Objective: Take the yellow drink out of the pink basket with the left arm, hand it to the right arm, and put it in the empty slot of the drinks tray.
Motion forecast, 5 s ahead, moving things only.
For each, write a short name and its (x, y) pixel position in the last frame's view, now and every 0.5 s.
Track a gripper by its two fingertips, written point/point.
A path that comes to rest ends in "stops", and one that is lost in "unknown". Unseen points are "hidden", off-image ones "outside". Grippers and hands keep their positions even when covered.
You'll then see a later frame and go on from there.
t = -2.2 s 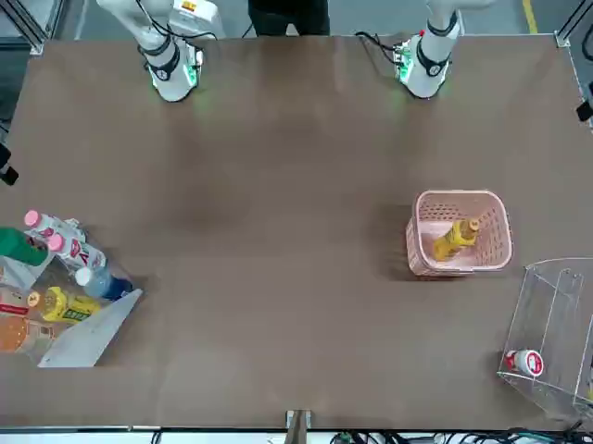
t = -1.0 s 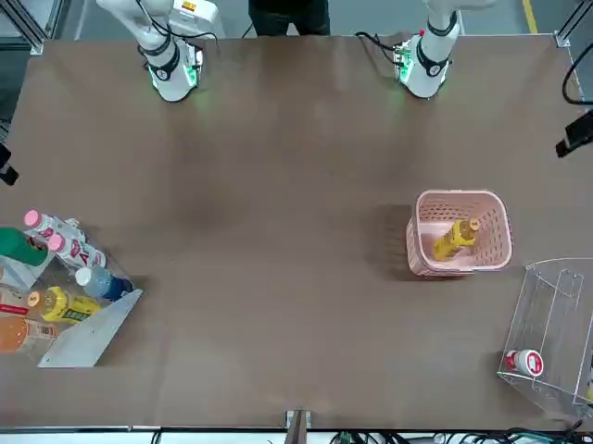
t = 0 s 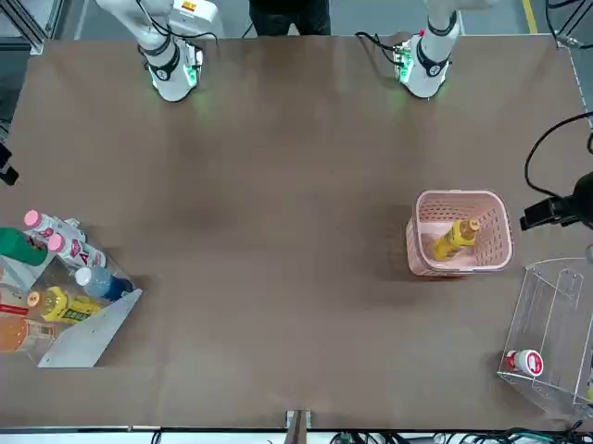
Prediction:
right gripper: (522, 228)/(527, 215) (507, 236)/(511, 222) (492, 243)/(495, 230) (481, 250)/(483, 236) (475, 253)/(477, 239) (470, 253)/(472, 239) (465, 253)/(467, 239) (463, 253)/(465, 240) (455, 249)/(456, 235) (456, 239)/(455, 224) (459, 235)/(457, 220)

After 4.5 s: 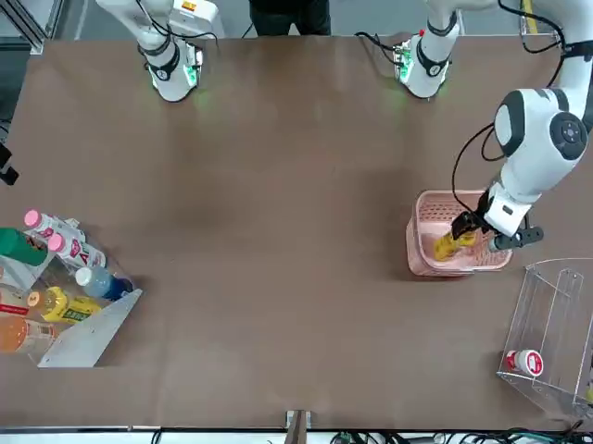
yellow drink bottle: (456, 239) (456, 239) (456, 239) (456, 239) (456, 239) (456, 239) (456, 239) (456, 239) (456, 239) (463, 241) (479, 235)
right gripper: (456, 239)/(455, 224) (459, 235)/(457, 220) (461, 233)/(458, 218) (462, 233)/(459, 218) (463, 233)/(460, 218) (464, 233)/(461, 218) (465, 233)/(463, 218) (467, 232)/(465, 219) (468, 231)/(465, 220) (478, 232)/(475, 221) (498, 225)/(494, 214)

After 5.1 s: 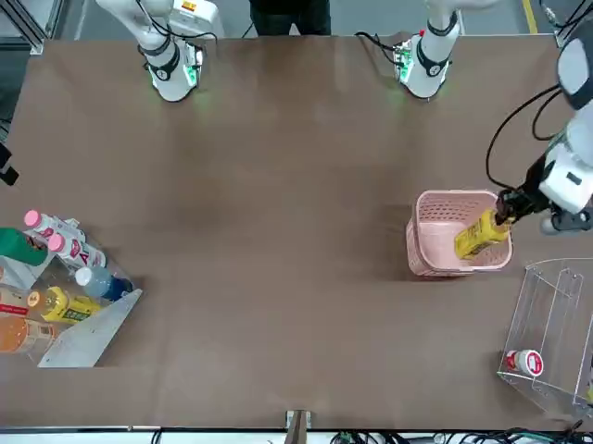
yellow drink bottle: (483, 233) (473, 223) (463, 214) (432, 208) (396, 203) (364, 205) (342, 207) (328, 213) (316, 220) (309, 225) (302, 226)
right gripper: (502, 223)/(498, 212) (495, 211)/(489, 202) (489, 199)/(480, 192) (454, 193)/(444, 187) (411, 189)/(401, 185) (371, 189)/(360, 185) (347, 192)/(335, 186) (332, 199)/(321, 193) (320, 206)/(309, 200) (313, 211)/(302, 206) (306, 213)/(295, 208)

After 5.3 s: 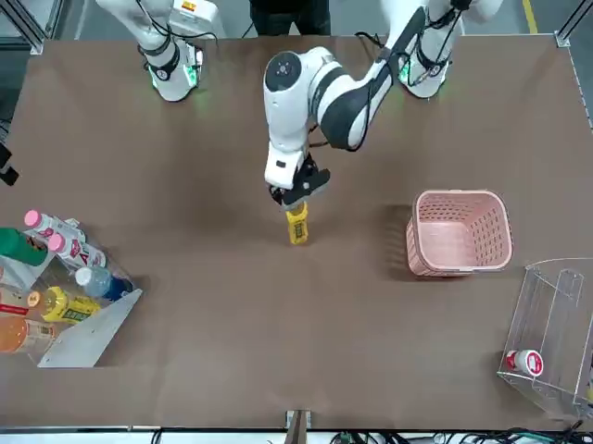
left gripper: (13, 183)/(5, 165) (13, 183)/(5, 165) (13, 183)/(5, 165) (13, 183)/(5, 165) (13, 183)/(5, 165) (28, 179)/(20, 160) (73, 163)/(85, 147) (132, 142)/(176, 130) (193, 152)/(230, 134) (246, 177)/(277, 157) (266, 196)/(295, 176)
right gripper: (300, 210)/(289, 204) (297, 211)/(285, 206) (299, 211)/(282, 213) (300, 206)/(275, 218) (317, 211)/(292, 225) (372, 212)/(345, 228) (435, 208)/(410, 225) (493, 203)/(473, 222) (520, 214)/(517, 214) (533, 219)/(542, 202) (537, 212)/(546, 195)

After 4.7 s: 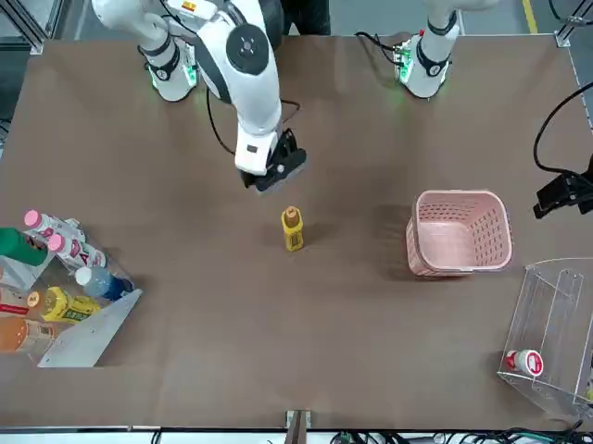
yellow drink bottle: (293, 229) (293, 229) (293, 229) (293, 229) (293, 229) (290, 234) (263, 239) (213, 241) (145, 220) (84, 215) (52, 221)
left gripper: (262, 187)/(292, 166) (269, 201)/(297, 182) (276, 216)/(301, 198) (281, 223)/(303, 208) (285, 220)/(300, 209) (283, 223)/(296, 215) (253, 227)/(267, 219) (196, 224)/(212, 217) (124, 206)/(135, 200) (56, 203)/(63, 194) outside
right gripper: (536, 217)/(545, 200) (538, 209)/(547, 192) (539, 201)/(548, 183) (548, 184)/(557, 166) (555, 167)/(564, 149) (554, 163)/(564, 145) stops

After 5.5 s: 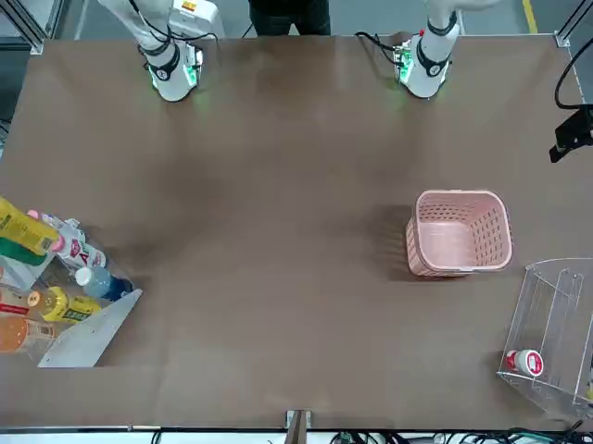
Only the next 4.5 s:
yellow drink bottle: (20, 227) (13, 242) (16, 251) (16, 259) (16, 267) (20, 269) (23, 271) (28, 273) (34, 275) (40, 276)

